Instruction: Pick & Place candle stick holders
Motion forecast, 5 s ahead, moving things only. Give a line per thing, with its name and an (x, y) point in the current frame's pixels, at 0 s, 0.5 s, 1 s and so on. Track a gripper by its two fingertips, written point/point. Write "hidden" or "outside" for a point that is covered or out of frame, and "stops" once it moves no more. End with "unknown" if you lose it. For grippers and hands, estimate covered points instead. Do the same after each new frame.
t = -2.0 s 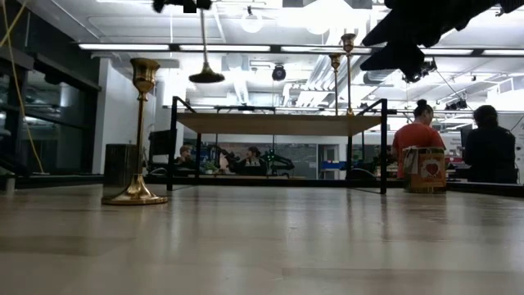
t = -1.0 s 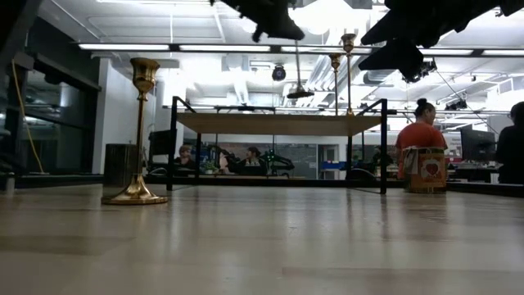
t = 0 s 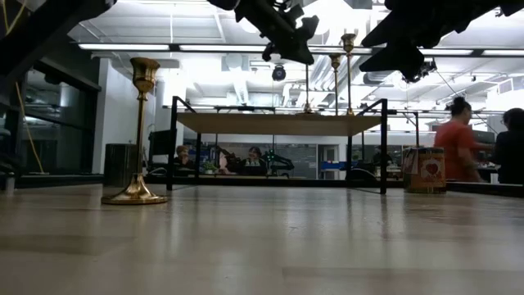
robot's left gripper: (311, 64)/(312, 64) (315, 71)/(315, 71) (313, 74)/(313, 74) (311, 75)/(312, 74) (309, 75)/(312, 74) (310, 73)/(314, 72) (304, 73)/(315, 69) (287, 69)/(297, 65) (243, 46)/(249, 39) (204, 12)/(206, 2) (165, 28)/(165, 13)

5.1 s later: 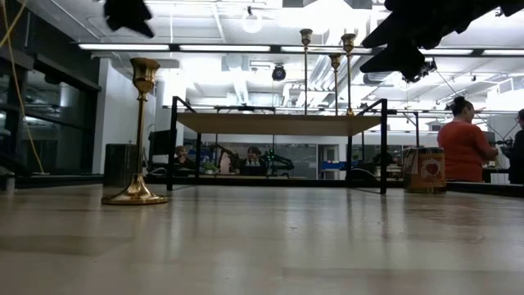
robot's left gripper: (154, 36)/(152, 19) (111, 79)/(99, 56) (129, 82)/(121, 57) (126, 81)/(106, 55) (112, 83)/(82, 58) (106, 80)/(71, 58) (126, 102)/(94, 82) (129, 116)/(96, 100) (141, 116)/(108, 101) (149, 118)/(116, 105) (158, 119)/(126, 108)

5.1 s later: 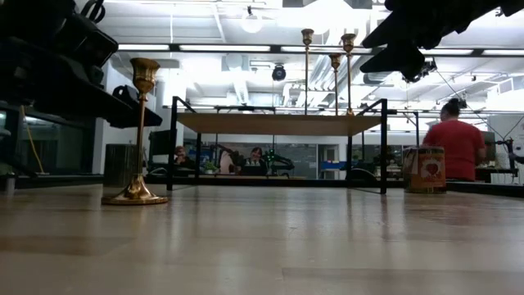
short brass candlestick holder: (140, 131) (140, 131) (140, 131) (140, 131) (150, 121) (177, 97) (213, 71) (262, 49) (298, 59) (312, 70) (313, 73)
robot's left gripper: (160, 119)/(128, 109) (157, 118)/(138, 112) (160, 111)/(145, 105) (158, 115)/(143, 109) (151, 114)/(148, 113) (167, 101)/(166, 101) (218, 40)/(218, 40) (269, 33)/(270, 33) (302, 48)/(302, 48) (316, 62)/(316, 62) (313, 72)/(314, 72)

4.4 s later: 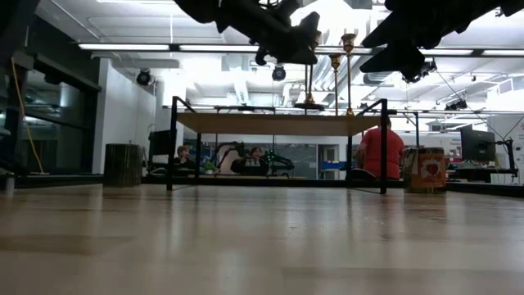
short brass candlestick holder: (312, 70) (313, 73) (314, 76) (314, 79) (316, 83) stops
robot's left gripper: (314, 62)/(314, 61) (315, 71)/(315, 71) (313, 74)/(313, 74) (316, 73)/(317, 73) (318, 76)/(319, 76) (317, 76)/(320, 75) (312, 78)/(323, 74) (308, 71)/(324, 65) (231, 73)/(246, 70) (137, 92)/(149, 96) (117, 125)/(125, 134)

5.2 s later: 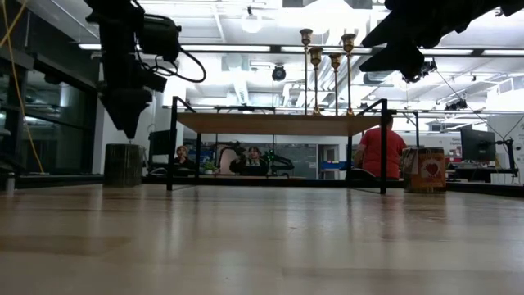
dark cylindrical candle: (123, 166) (123, 166) (124, 166) (123, 166) (123, 166) (123, 166) (121, 166) (115, 165) (110, 160) (122, 133) (145, 95)
robot's left gripper: (120, 130)/(131, 138) (120, 145)/(131, 152) (123, 148)/(131, 157) (120, 149)/(125, 155) (121, 150)/(124, 154) (114, 158)/(117, 162) (113, 159)/(114, 161) (112, 160)/(112, 160) (110, 142)/(110, 142) (122, 117)/(122, 117) (146, 76)/(146, 76)

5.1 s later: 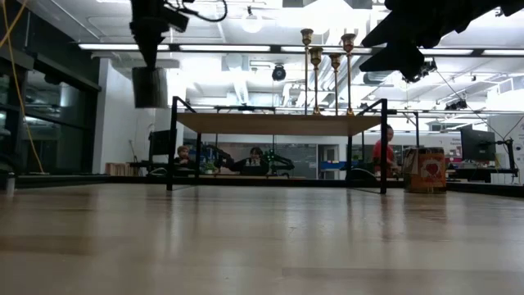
dark cylindrical candle: (150, 88) (180, 84) (206, 83) (213, 90) (214, 97) (212, 101) (213, 103) stops
robot's left gripper: (152, 71)/(152, 71) (182, 58)/(182, 58) (208, 68)/(208, 68) (216, 75)/(216, 75) (216, 80)/(216, 80) (213, 85)/(213, 85) (214, 88)/(214, 88) (217, 89)/(217, 89) (217, 89)/(217, 89) (218, 88)/(219, 88) (215, 71)/(218, 73)

